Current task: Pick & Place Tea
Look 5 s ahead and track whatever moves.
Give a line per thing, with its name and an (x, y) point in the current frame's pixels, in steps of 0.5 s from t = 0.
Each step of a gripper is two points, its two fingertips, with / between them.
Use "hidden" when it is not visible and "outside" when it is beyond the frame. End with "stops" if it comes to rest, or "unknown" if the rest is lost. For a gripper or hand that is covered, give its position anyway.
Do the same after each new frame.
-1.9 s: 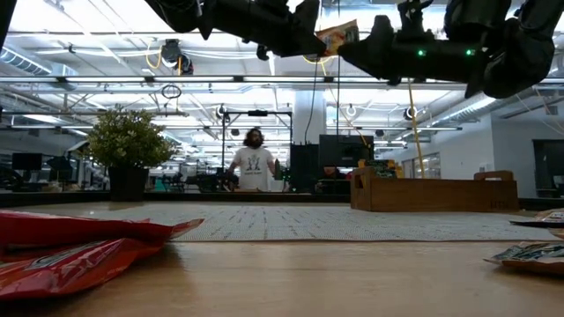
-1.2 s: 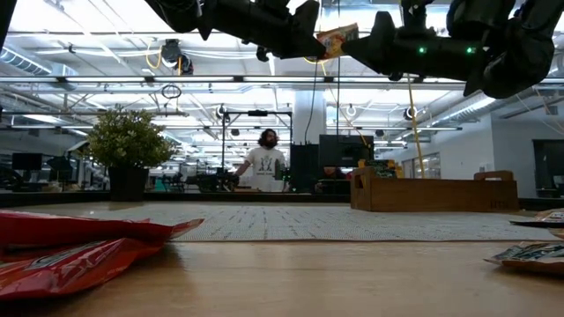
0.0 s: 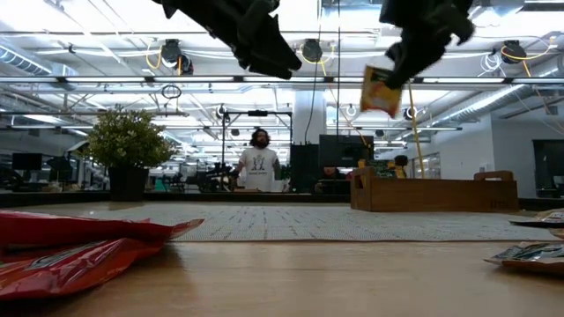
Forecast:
yellow tea packet: (382, 92) (389, 157) (388, 180) (384, 183) (385, 179) stops
tan tea packet with barcode: (548, 214) (548, 214) (548, 214) (548, 214) (548, 214) (548, 214) (548, 214) (549, 213) (542, 190) (530, 154) (477, 143)
robot's left gripper: (295, 77)/(302, 68) (291, 83)/(298, 74) (286, 103)/(293, 96) stops
robot's right gripper: (389, 86)/(388, 86) (396, 146)/(396, 146) (391, 163)/(391, 163) (387, 167)/(386, 166) (388, 158)/(384, 155) (483, 103)/(479, 114) outside outside outside (557, 158)/(558, 158) (471, 139)/(471, 139)

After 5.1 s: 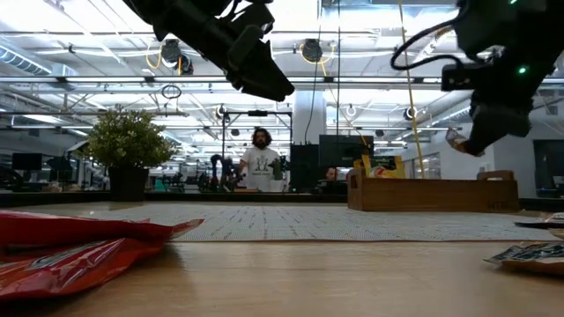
yellow tea packet: (386, 178) (387, 178) (391, 178) (392, 179) (387, 178) (381, 176) (375, 175) (375, 176) (377, 178) stops
wooden tea box: (433, 192) (434, 192) (440, 192) (446, 193) (442, 192) (435, 191) (429, 190) stops
tan tea packet with barcode: (464, 142) (468, 162) (469, 172) (465, 179) (462, 180) (460, 180) (459, 180) (454, 179) (450, 178) (445, 177) (452, 170)
robot's left gripper: (288, 100)/(295, 93) (288, 99)/(296, 92) (288, 99)/(296, 92) (289, 98)/(297, 91) (289, 97)/(297, 90) (290, 97)/(297, 90) (290, 97)/(297, 90) (293, 91)/(301, 84) stops
robot's right gripper: (470, 147)/(470, 146) (463, 168)/(464, 167) (472, 183)/(474, 179) (469, 187)/(476, 177) (474, 190)/(479, 182) (475, 189)/(479, 183) (468, 177)/(469, 176) (461, 165)/(462, 164) (467, 176)/(469, 175) (450, 171)/(453, 171) (444, 159)/(444, 159)

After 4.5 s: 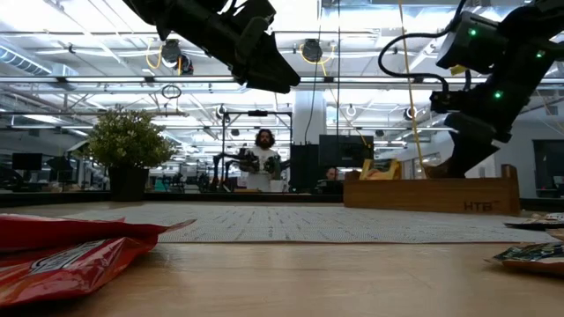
tan tea packet with barcode: (445, 177) (452, 170) (458, 163) (466, 154) (479, 140) (491, 127) (490, 139) (487, 157) (483, 175) (484, 179) (486, 180)
robot's right gripper: (450, 171)/(453, 171) (444, 159)/(444, 159) (446, 131)/(446, 131) (484, 155)/(484, 155) (505, 151)/(505, 151) (526, 113)/(526, 113) (494, 135)/(494, 135) (499, 142)/(499, 142) (507, 171)/(507, 171) (510, 176)/(511, 176) (508, 167)/(516, 168)

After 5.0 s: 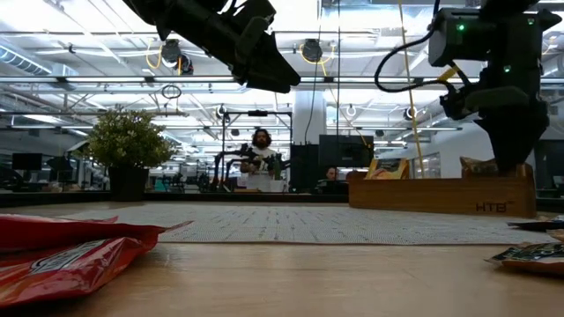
robot's right gripper: (508, 167)/(516, 168) (508, 157)/(517, 154) (467, 115)/(472, 124) (439, 97)/(439, 98) (487, 170)/(487, 170) (495, 199)/(495, 199) (499, 195)/(499, 195) (482, 174)/(482, 174) outside outside outside

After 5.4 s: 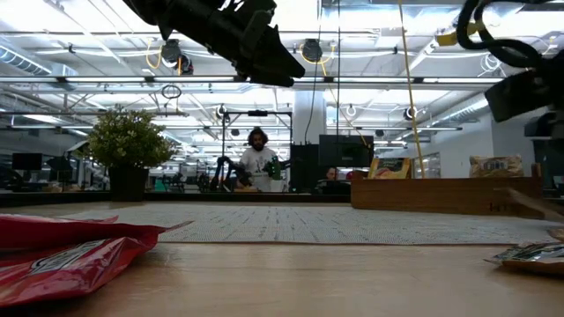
wooden tea box: (448, 194) (448, 194) (448, 194) (448, 194) (451, 194) (456, 194) (461, 195) stops
tan tea packet with barcode: (496, 180) (496, 180) (496, 180) (496, 180) (499, 181) (504, 184) (510, 187) stops
brown tea packet: (545, 207) (503, 220) (512, 220) (508, 221) (506, 223) (507, 226) (507, 229) (507, 230) (500, 229) stops
robot's right gripper: outside (523, 201)/(503, 196) (550, 207)/(514, 202) (479, 186)/(451, 183) (467, 188)/(450, 179) (510, 216)/(487, 208) (546, 173)/(513, 184) outside/(529, 193) (480, 134)/(473, 136) (528, 178)/(527, 178) (509, 179)/(509, 179)

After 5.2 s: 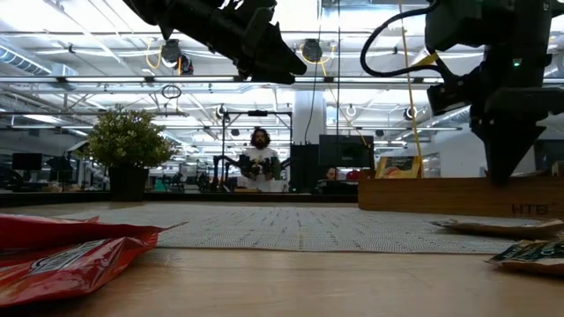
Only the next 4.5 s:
robot's right gripper: (499, 179)/(499, 179) (488, 164)/(488, 164) (500, 171)/(500, 171) (509, 168)/(509, 168) (501, 159)/(501, 159) (495, 150)/(495, 150) (403, 15)/(402, 17) (514, 178)/(447, 158) outside/(491, 184) (559, 227)/(500, 209)

